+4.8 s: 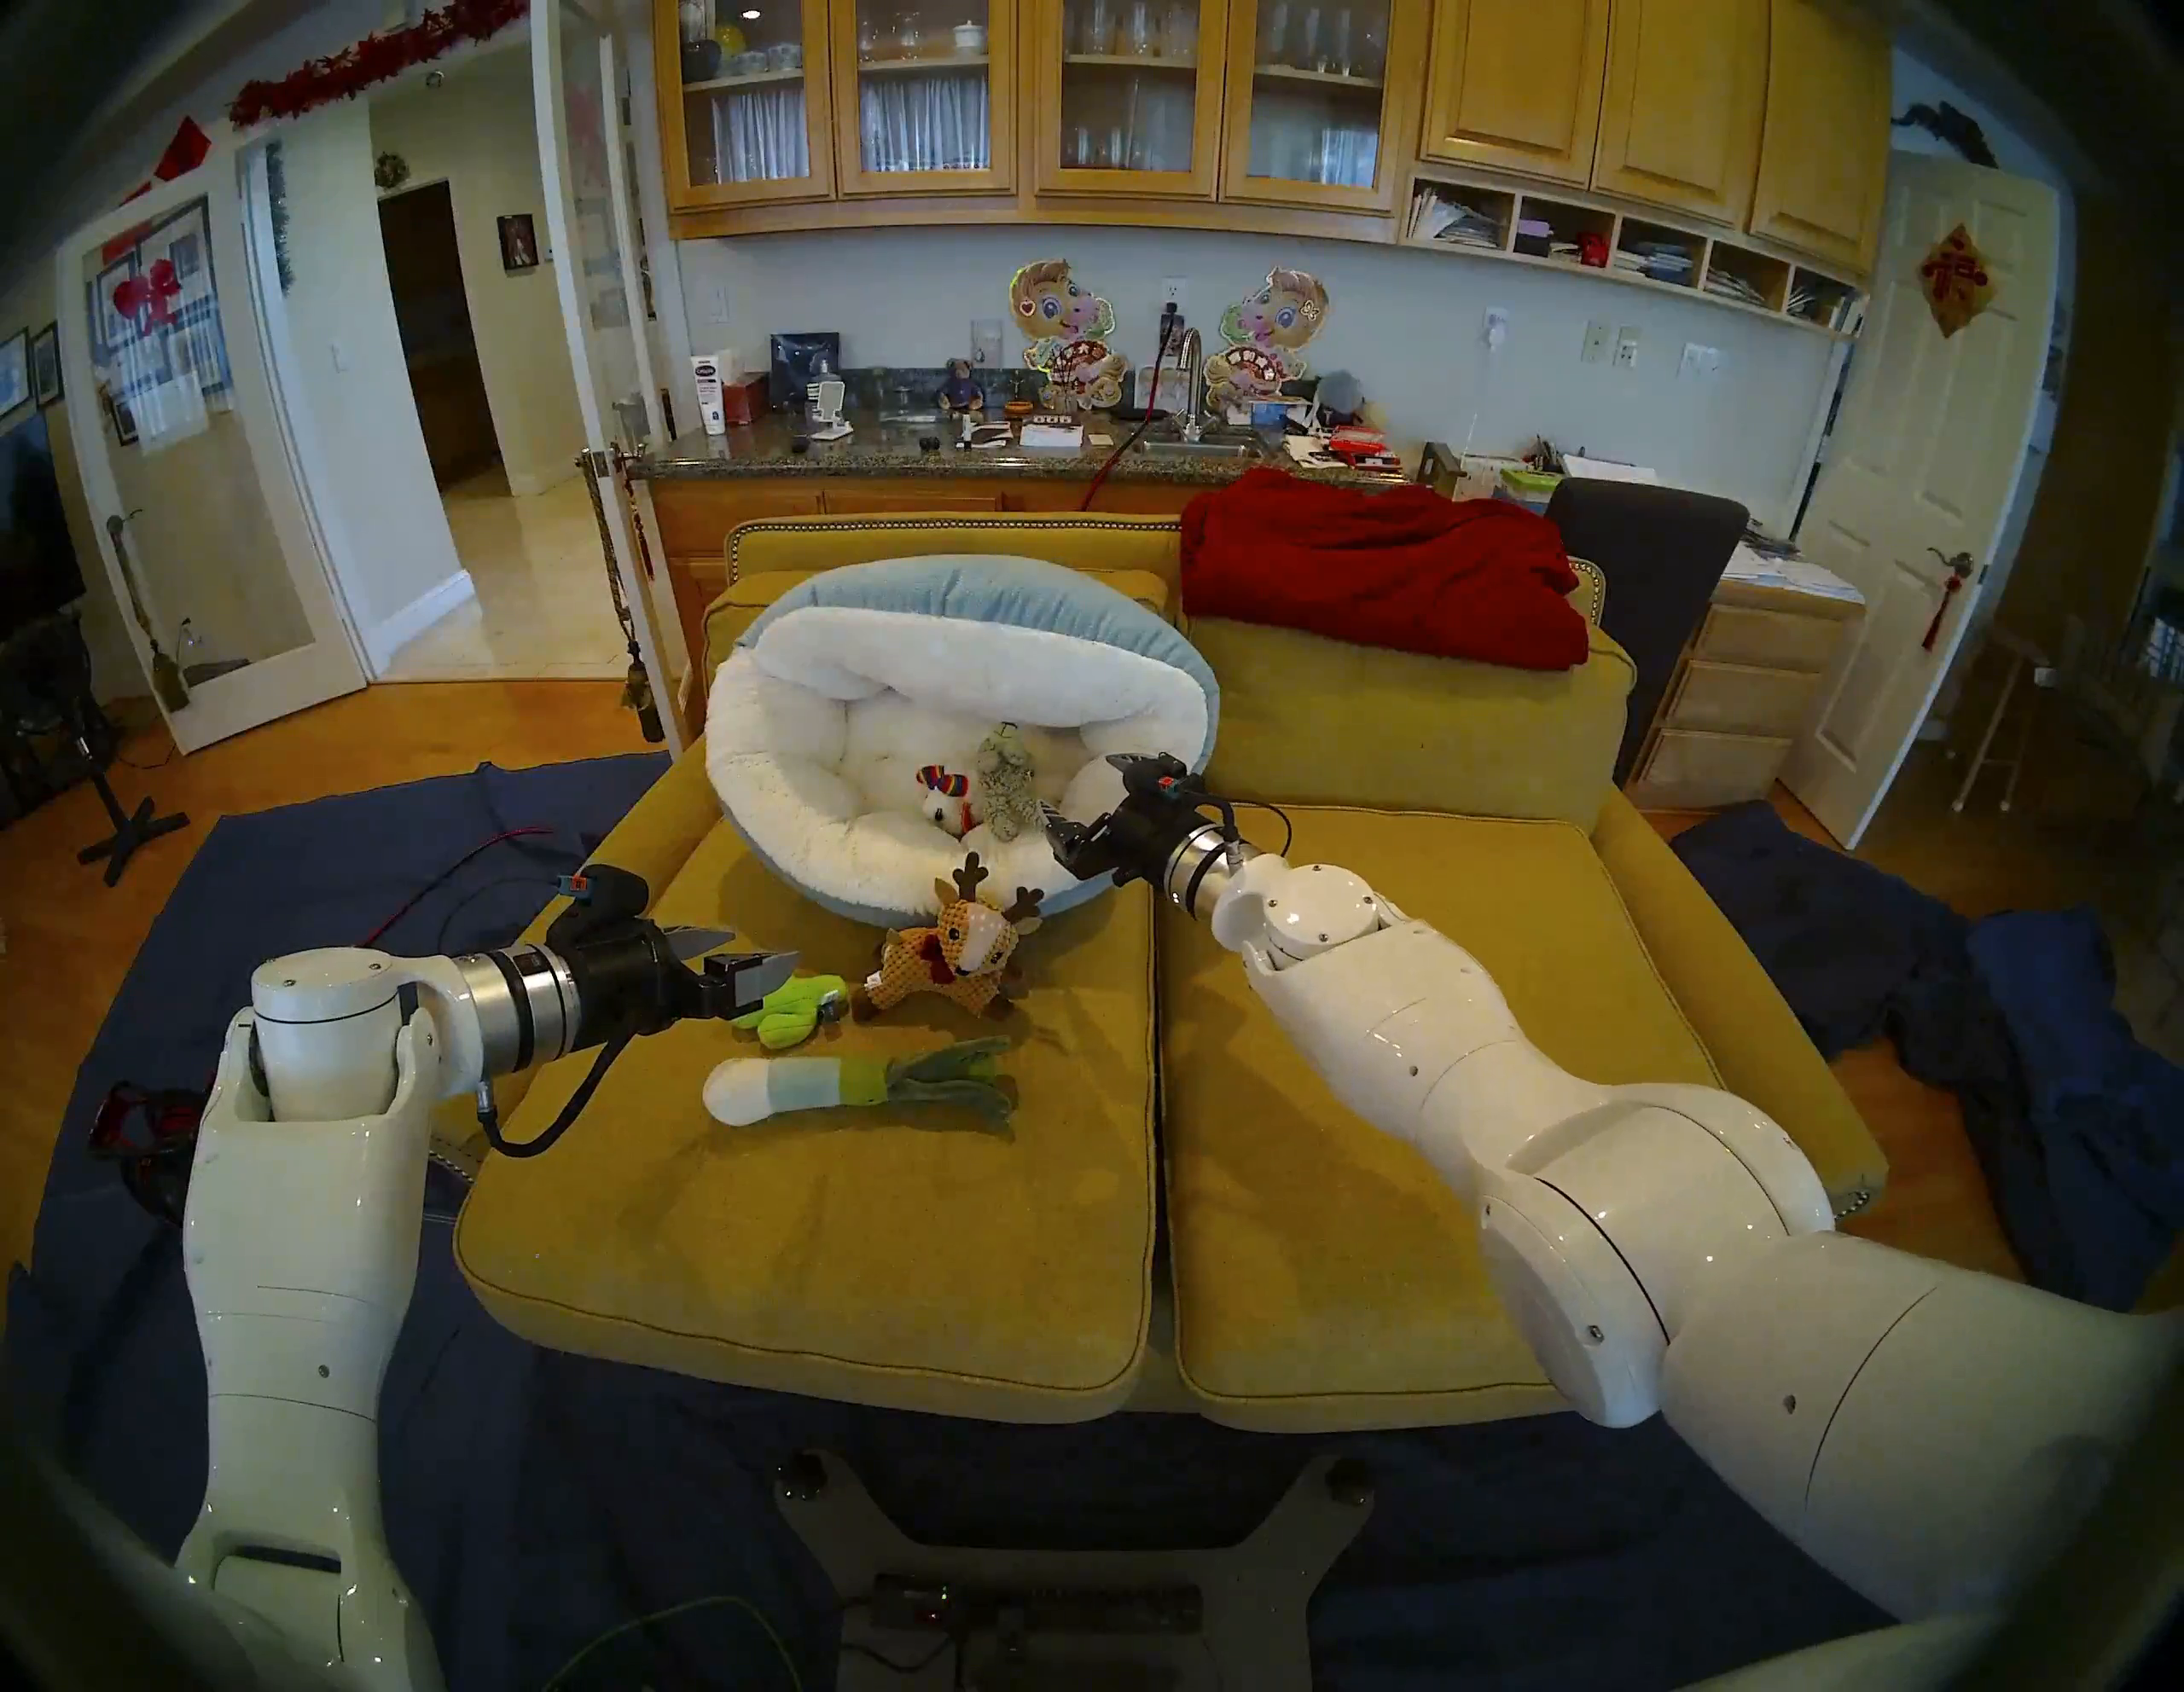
robot's right gripper: (1128, 776)/(1063, 817) (1137, 812)/(1078, 858) (1165, 919)/(1118, 974) (1194, 951)/(1158, 1016) (1186, 915)/(1161, 993) (1188, 872)/(1160, 943) (1206, 867)/(1167, 921) (1201, 895)/(1152, 937) (1211, 920)/(1150, 956) (1241, 933)/(1171, 964) (1261, 958)/(1185, 984)

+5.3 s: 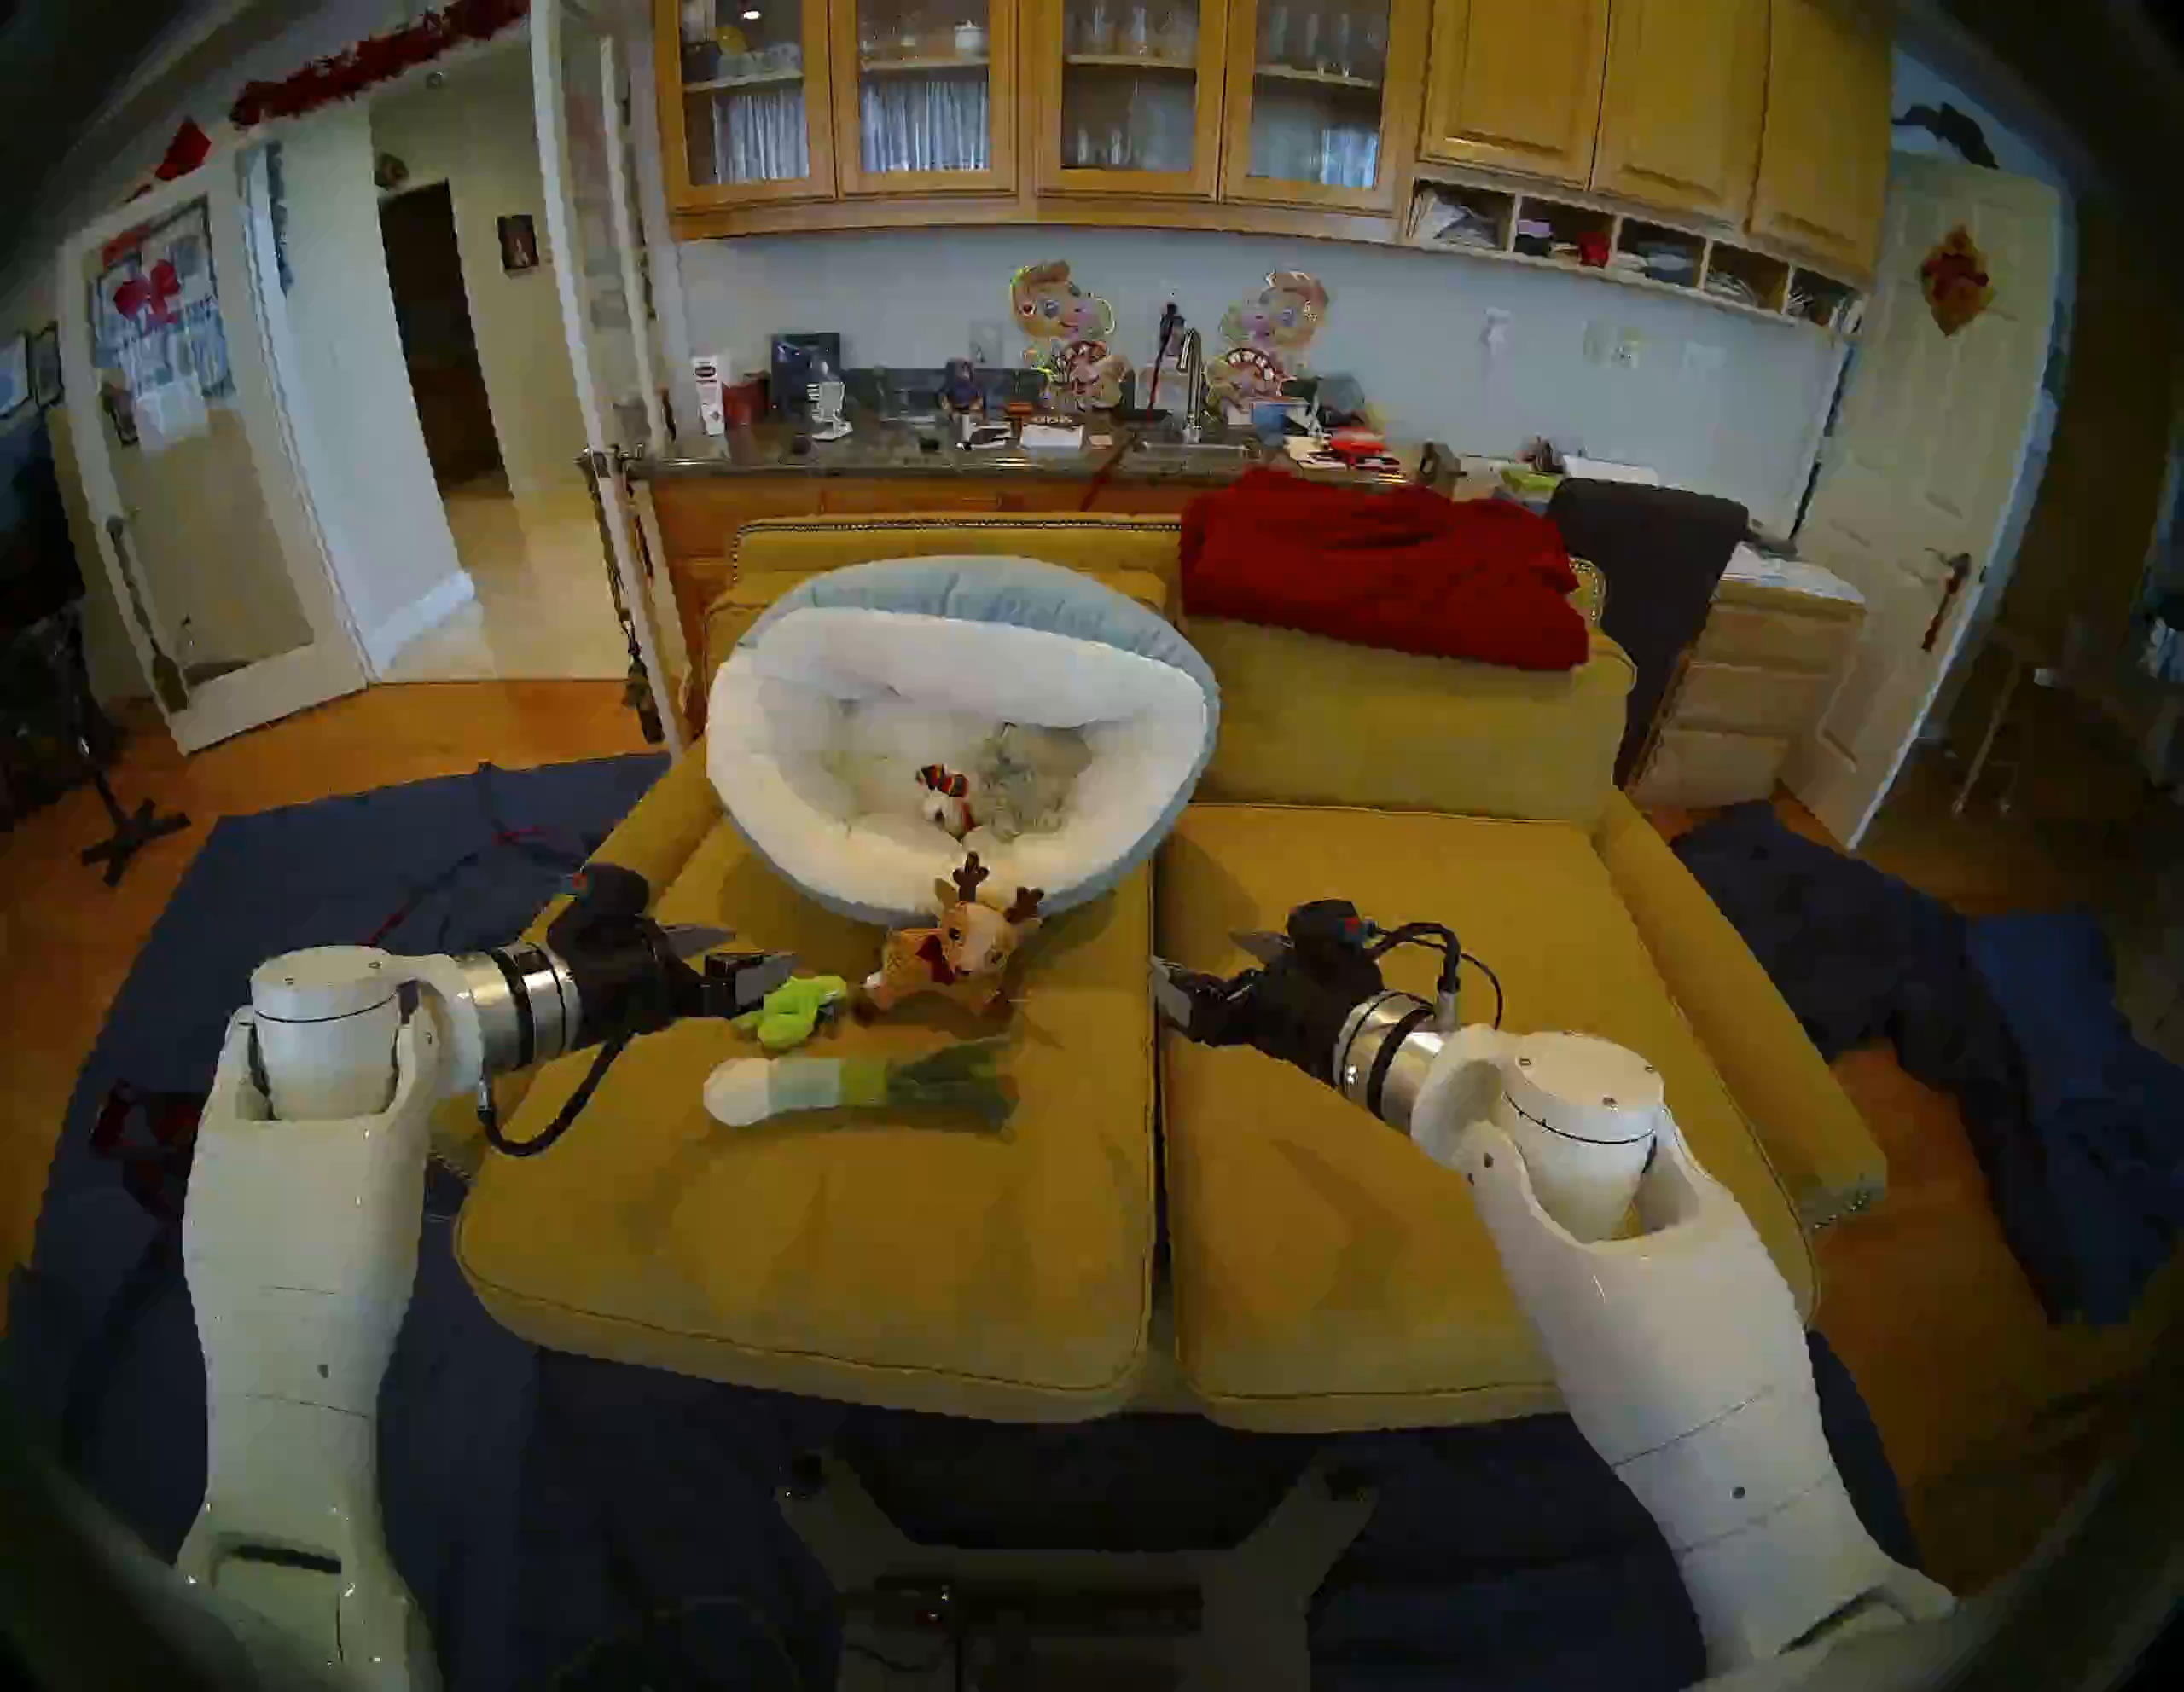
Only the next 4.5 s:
green and white plush leek: (857, 1085) (857, 1085) (857, 1085) (857, 1085) (857, 1085) (857, 1085) (857, 1085) (862, 1068) (888, 985) (904, 935)
robot's left gripper: (690, 939)/(755, 962) (690, 939)/(755, 962) (702, 935)/(765, 961) (689, 983)/(749, 1018) (706, 1011)/(758, 1057) (713, 990)/(756, 1047) (716, 1013)/(750, 1075) (717, 1048)/(742, 1105) (753, 997)/(759, 1008) (767, 865)/(772, 877)

